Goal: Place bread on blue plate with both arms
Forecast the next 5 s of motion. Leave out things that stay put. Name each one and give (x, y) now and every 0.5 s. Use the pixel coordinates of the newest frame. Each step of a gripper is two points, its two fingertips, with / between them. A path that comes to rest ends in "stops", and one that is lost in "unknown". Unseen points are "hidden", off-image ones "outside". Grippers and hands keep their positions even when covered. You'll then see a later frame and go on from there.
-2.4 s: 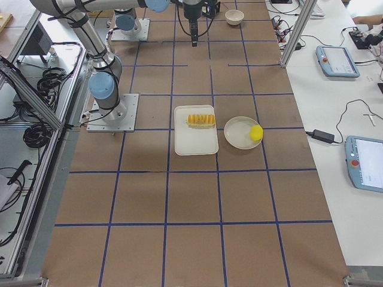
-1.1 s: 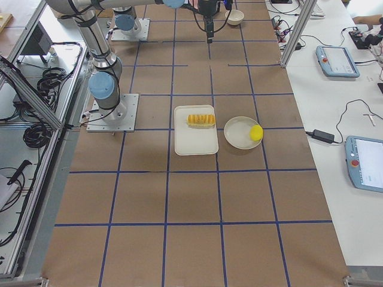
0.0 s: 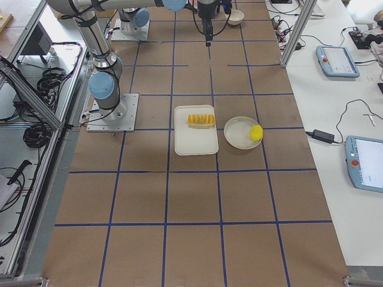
left gripper: (208, 47)/(208, 43) (206, 73)/(206, 69) (206, 88)/(206, 84) (207, 102)/(207, 98) (207, 113)/(207, 109) (207, 119)/(207, 114) (206, 124)/(206, 119) (205, 128)/(206, 123) (204, 127)/(204, 122) (203, 126)/(203, 121) (203, 122)/(203, 118)

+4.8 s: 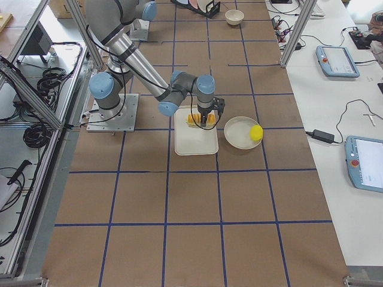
ridged yellow bread: (201, 120) (199, 111) (197, 101) (193, 86) (191, 74) (191, 66) (194, 57) (197, 48) (198, 45) (199, 46) (202, 48)
blue plate: hidden hidden hidden hidden hidden hidden hidden hidden hidden (226, 28) (221, 37)
left gripper: (203, 126)/(203, 121) (202, 116)/(202, 112) (200, 106)/(200, 102) (195, 91)/(195, 87) (193, 79)/(193, 75) (194, 70)/(194, 66) (196, 61)/(196, 57) (201, 52)/(201, 48) (202, 49)/(202, 45) (203, 50)/(203, 46) (206, 51)/(206, 47)
right gripper: outside outside outside outside outside outside outside outside outside (228, 24)/(228, 22) (227, 33)/(227, 31)

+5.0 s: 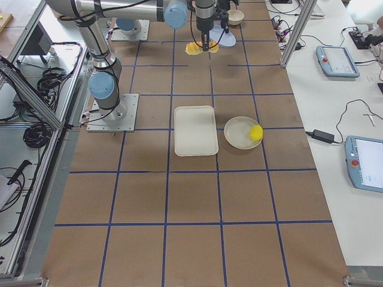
ridged yellow bread: (202, 48) (201, 49) (201, 50) (200, 51) (201, 51) (202, 51) (203, 52) (205, 57) (206, 62) stops
blue plate: (221, 36) (216, 45) (211, 53) (206, 61) stops
left gripper: (206, 51)/(206, 47) (205, 52)/(205, 48) (204, 53)/(204, 50) (203, 54)/(203, 51) (203, 54)/(203, 51) (204, 54)/(204, 50) (205, 55)/(205, 52) (206, 59)/(206, 56) (207, 63)/(207, 60) (210, 65)/(210, 62) (214, 64)/(213, 60)
right gripper: (227, 33)/(227, 30) (224, 39)/(224, 37) (221, 45)/(221, 43) (218, 51)/(218, 49) (217, 41)/(217, 39) (216, 29)/(216, 26) (215, 21)/(215, 18) outside outside outside outside

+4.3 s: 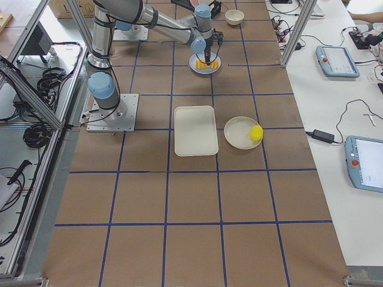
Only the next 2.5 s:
left gripper: (208, 65)/(208, 62) (212, 64)/(211, 61) (216, 63)/(215, 60) (216, 60)/(216, 56) (212, 53)/(212, 50) (209, 46)/(208, 43)

